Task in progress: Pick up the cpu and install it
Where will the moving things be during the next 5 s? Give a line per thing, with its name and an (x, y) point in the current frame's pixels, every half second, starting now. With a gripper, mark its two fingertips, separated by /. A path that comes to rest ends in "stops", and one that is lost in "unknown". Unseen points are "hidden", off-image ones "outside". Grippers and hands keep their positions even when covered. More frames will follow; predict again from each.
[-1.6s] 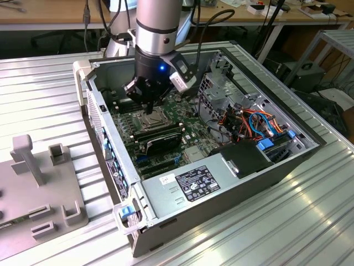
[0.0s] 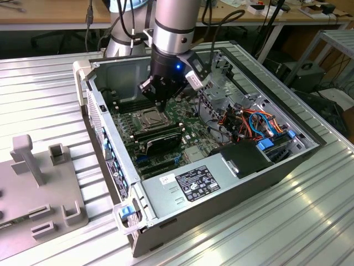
gripper: (161, 109)/(161, 109) (162, 111)/(162, 111) (161, 113)/(161, 113) (159, 116)/(159, 116) (156, 118)/(156, 118) (156, 120)/(156, 120) (156, 120)/(156, 120) (155, 120)/(155, 121) (154, 122)/(153, 122) (150, 123)/(150, 124) (149, 125)/(149, 125)

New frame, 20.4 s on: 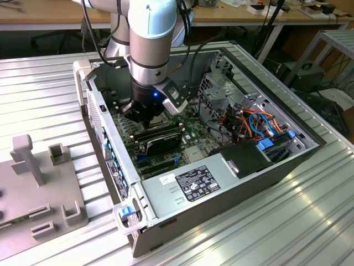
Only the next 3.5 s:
gripper: (146, 126)/(146, 126) (146, 125)/(146, 125) (146, 123)/(146, 123) (147, 121)/(147, 121) (152, 120)/(152, 120) (155, 119)/(154, 119) (154, 115)/(154, 115) (155, 113)/(155, 113)

